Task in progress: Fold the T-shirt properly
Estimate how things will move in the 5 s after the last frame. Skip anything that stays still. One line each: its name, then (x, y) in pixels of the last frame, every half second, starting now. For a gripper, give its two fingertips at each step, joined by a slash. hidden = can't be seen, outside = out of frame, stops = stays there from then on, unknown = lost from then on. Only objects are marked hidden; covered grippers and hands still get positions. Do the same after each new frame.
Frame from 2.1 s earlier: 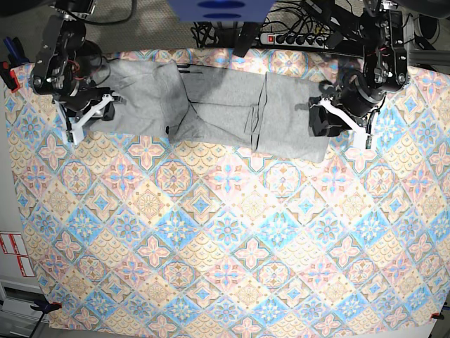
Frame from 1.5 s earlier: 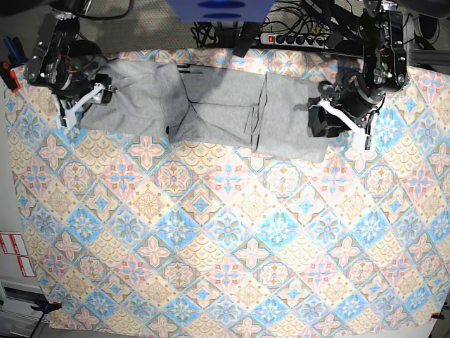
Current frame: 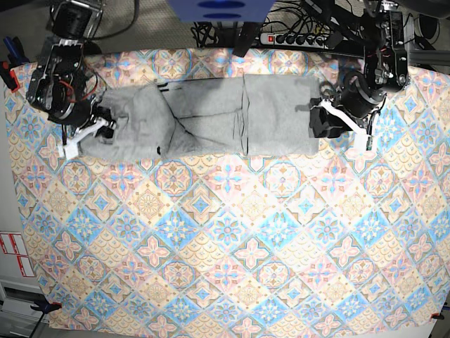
grey T-shirt with black lettering: (204, 118) (197, 129) (234, 122) (248, 121) stops
robot's left gripper: (323, 133)/(312, 131) (333, 134)/(323, 135) (344, 122)/(334, 123) (344, 118)/(334, 119) (344, 119)/(334, 120) (344, 119)/(334, 120) (341, 118)/(331, 120) (341, 118)/(331, 120) (321, 111)/(313, 109) (269, 95)/(268, 95) (282, 99)/(281, 99)
robot's right gripper: (120, 121)/(118, 120) (111, 144)/(108, 144) (189, 125)/(186, 127) (237, 131)/(235, 135) (252, 119)/(244, 131) (227, 142)/(218, 153) (220, 129)/(215, 134) (263, 108)/(260, 115) (246, 138)/(242, 143) (234, 158)/(229, 162) (215, 147)/(211, 151)

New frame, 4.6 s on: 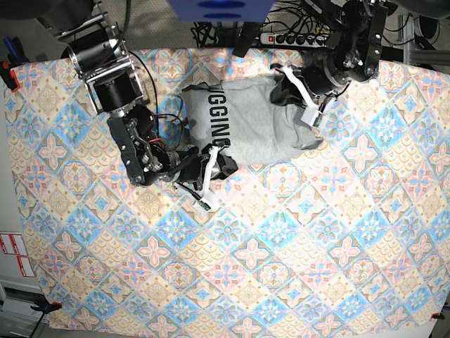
grey T-shirt with black lettering: (250, 122) (249, 121) (240, 129) (233, 137) (233, 137) (231, 138) stops
robot's left gripper: (272, 96)/(271, 95) (282, 102)/(282, 101) (270, 139)/(269, 138) (286, 152)/(285, 152) (292, 140)/(291, 140) (285, 151)/(284, 150) (273, 174)/(272, 174) (286, 158)/(285, 158) (245, 142)/(245, 142) (244, 118)/(243, 118) (245, 116)/(244, 115)
robot's right gripper: (231, 159)/(227, 162) (212, 145)/(208, 149) (180, 118)/(176, 123) (167, 126)/(163, 131) (194, 161)/(188, 165) (217, 142)/(212, 146) (186, 123)/(181, 127) (180, 111)/(175, 115) (194, 100)/(190, 104) (204, 99)/(199, 104) (209, 108)/(205, 113)

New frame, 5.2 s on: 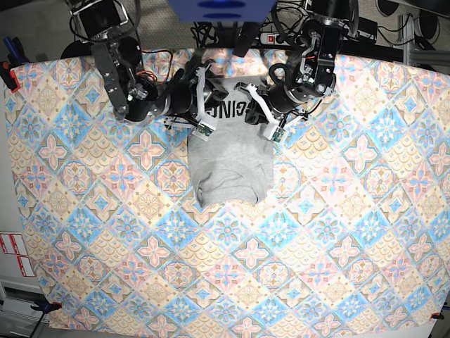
grey T-shirt with black lettering: (229, 140) (229, 137) (229, 136) (229, 136) (229, 136) (229, 136) (209, 149) (180, 165) (153, 178) (148, 180) (148, 180)
robot's left gripper: (244, 116)/(243, 116) (246, 112)/(246, 112) (250, 116)/(249, 116) (327, 138)/(326, 138) (336, 132)/(335, 132) (336, 133)/(335, 133) (335, 133)/(334, 133) (335, 133)/(334, 133) (335, 133)/(334, 133) (335, 133)/(333, 133) (331, 124)/(330, 124)
robot's right gripper: (217, 91)/(213, 96) (197, 92)/(193, 96) (192, 122)/(188, 127) (234, 111)/(230, 116) (247, 117)/(245, 119) (254, 91)/(253, 93) (221, 114)/(220, 115) (185, 137)/(184, 138) (162, 147)/(160, 147) (157, 148)/(156, 149) (157, 148)/(156, 148)

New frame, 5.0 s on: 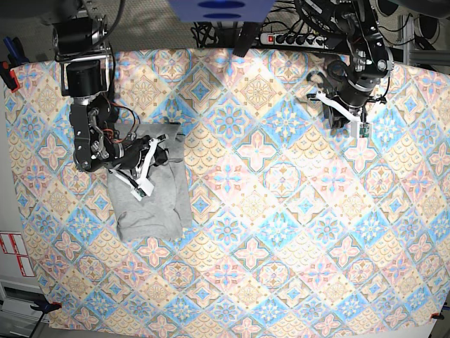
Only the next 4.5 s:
robot's left gripper: (331, 124)/(330, 124) (325, 124)/(324, 124) (318, 130)/(317, 130) (308, 129)/(307, 129) (318, 99)/(317, 99) (338, 32)/(337, 32) outside outside outside (277, 8)/(277, 8)
robot's right gripper: (157, 148)/(156, 148) (157, 148)/(156, 148) (153, 146)/(152, 147) (159, 139)/(157, 140) (99, 90)/(99, 90) (78, 12)/(77, 12) outside outside outside (145, 4)/(145, 4)

